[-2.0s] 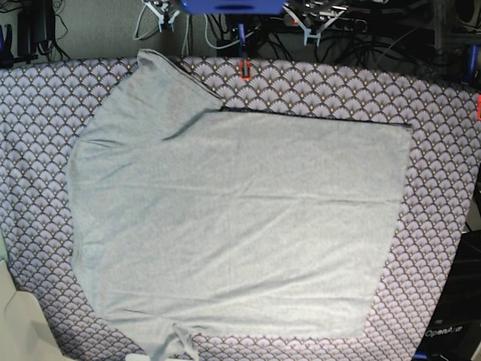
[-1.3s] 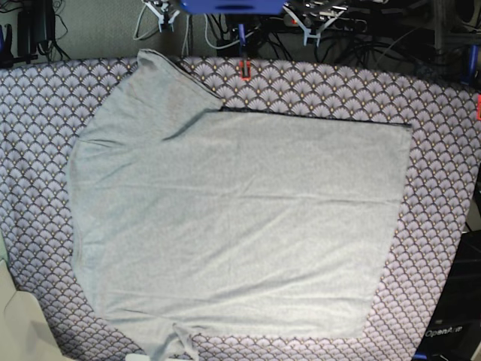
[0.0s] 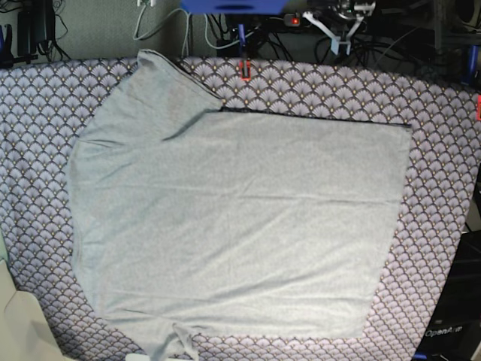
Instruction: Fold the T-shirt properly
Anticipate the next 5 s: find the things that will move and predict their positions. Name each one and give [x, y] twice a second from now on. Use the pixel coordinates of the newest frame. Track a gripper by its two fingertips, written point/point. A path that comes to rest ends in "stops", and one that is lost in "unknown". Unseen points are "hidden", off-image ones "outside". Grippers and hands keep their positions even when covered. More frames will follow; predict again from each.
robot's left gripper: [317, 31]/[317, 31] [333, 51]/[333, 51] [333, 30]/[333, 30] [348, 45]/[348, 45] [399, 73]/[399, 73] [414, 97]/[414, 98] [426, 110]/[426, 110] [429, 109]/[429, 109] [430, 109]/[430, 109] [431, 109]/[430, 109] [441, 111]/[441, 111]
robot's right gripper: outside outside outside outside [119, 55]/[117, 55] [152, 60]/[138, 62] [166, 52]/[145, 56] [164, 49]/[144, 53] [165, 57]/[145, 60] [163, 62]/[147, 65] [155, 74]/[153, 75]

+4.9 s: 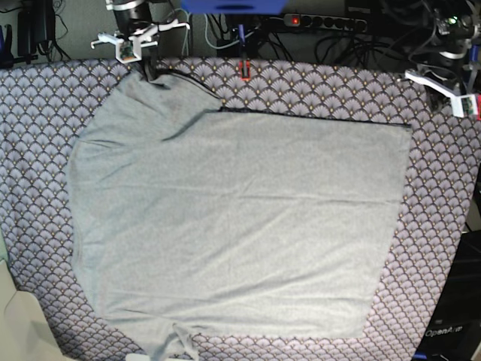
grey T-shirt: [228, 214] [228, 214] [228, 214] [228, 214] [228, 214] [228, 214] [228, 214] [228, 214] [230, 208] [238, 193] [240, 190]
robot's left gripper: [435, 108]/[435, 108] [442, 113]/[442, 113] [447, 121]/[432, 124] [423, 124]/[408, 129] [414, 128]/[400, 133] [412, 136]/[398, 142] [401, 139]/[400, 140] [410, 140]/[409, 140] [413, 126]/[412, 126] [435, 117]/[434, 117] [427, 107]/[426, 107]
robot's right gripper: [156, 74]/[154, 74] [152, 82]/[150, 82] [151, 84]/[149, 85] [152, 82]/[149, 83] [152, 82]/[150, 82] [150, 85]/[147, 85] [150, 85]/[147, 86] [134, 94]/[132, 94] [134, 72]/[132, 72] [125, 55]/[123, 55] [122, 42]/[120, 43]

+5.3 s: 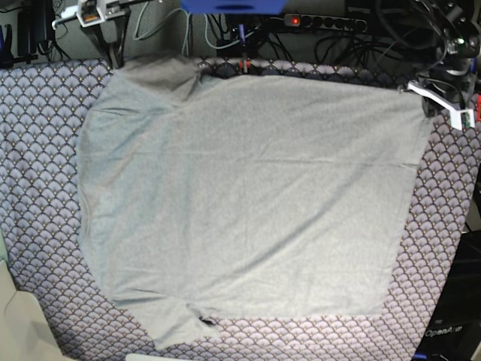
grey T-shirt: [239, 190] [239, 207] [236, 223] [234, 226] [234, 227] [234, 229] stops
robot's left gripper: [428, 116]/[427, 116] [438, 149]/[437, 149] [403, 172]/[402, 172] [402, 198]/[401, 198] [403, 200]/[401, 200] [412, 205]/[410, 205] [414, 210]/[413, 210] [414, 218]/[412, 218] [414, 218]/[412, 218] [416, 218]/[410, 218] [419, 219]/[409, 218]
robot's right gripper: [121, 67]/[118, 68] [120, 122]/[118, 123] [108, 179]/[106, 180] [101, 185]/[98, 186] [106, 200]/[104, 200] [104, 198]/[102, 199] [103, 210]/[101, 211] [105, 217]/[102, 218] [105, 211]/[103, 212] [104, 215]/[102, 216] [104, 215]/[102, 216]

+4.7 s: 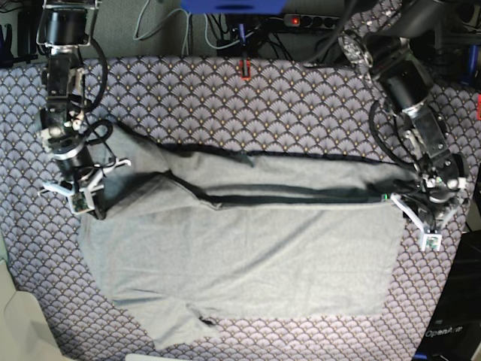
robot's left gripper: [418, 218]/[408, 218] [415, 206]/[405, 205] [415, 200]/[405, 199] [423, 204]/[413, 203] [400, 191]/[390, 190] [396, 195]/[387, 194] [396, 192]/[386, 192] [396, 188]/[386, 187] stops
robot's right gripper: [104, 215]/[102, 216] [105, 214]/[102, 214] [112, 217]/[93, 223] [117, 195]/[115, 195] [126, 173]/[125, 174] [144, 176]/[143, 177] [154, 185]/[153, 186] [126, 255]/[125, 256] [148, 184]/[147, 184] [182, 179]/[181, 180] [169, 248]/[168, 249]

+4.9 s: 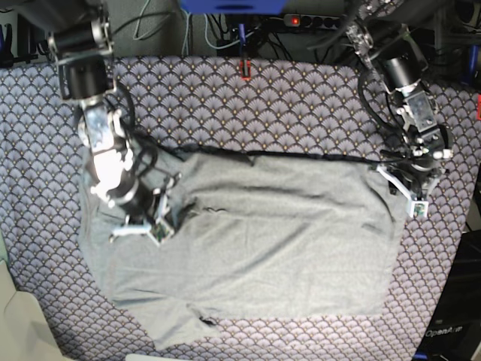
robot's left gripper: [398, 186]/[389, 185] [399, 183]/[390, 183] [402, 182]/[392, 182] [402, 183]/[393, 182] [414, 173]/[398, 171] stops
robot's right gripper: [174, 232]/[173, 233] [148, 206]/[146, 207] [123, 169]/[112, 174] [101, 165]/[81, 170] [104, 129]/[85, 133] [104, 123]/[85, 126] [110, 116]/[91, 119] [121, 116]/[101, 120] [122, 122]/[102, 126] [122, 126]/[111, 129] [115, 129]/[113, 129]

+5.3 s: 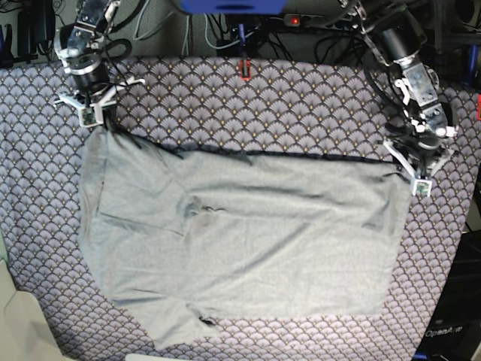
grey T-shirt: [233, 231] [233, 231] [233, 231] [233, 231] [233, 231] [233, 231] [233, 231] [234, 228] [236, 220] [238, 205] [240, 193]
robot's left gripper: [411, 169]/[400, 168] [410, 164]/[410, 164] [425, 172]/[414, 171] [421, 172]/[404, 172] [421, 179]/[404, 179] [413, 179]/[397, 179] [406, 178]/[405, 178] [410, 173]/[409, 173] [418, 160]/[417, 160] [427, 144]/[425, 144] [441, 118]/[440, 118]
robot's right gripper: [115, 128]/[113, 128] [115, 127]/[113, 128] [115, 127]/[113, 128] [114, 127]/[112, 127] [113, 126]/[110, 127] [113, 127]/[110, 127] [113, 127]/[110, 127] [110, 123]/[108, 123] [98, 111]/[95, 111] [76, 104]/[74, 104] [69, 78]/[67, 78]

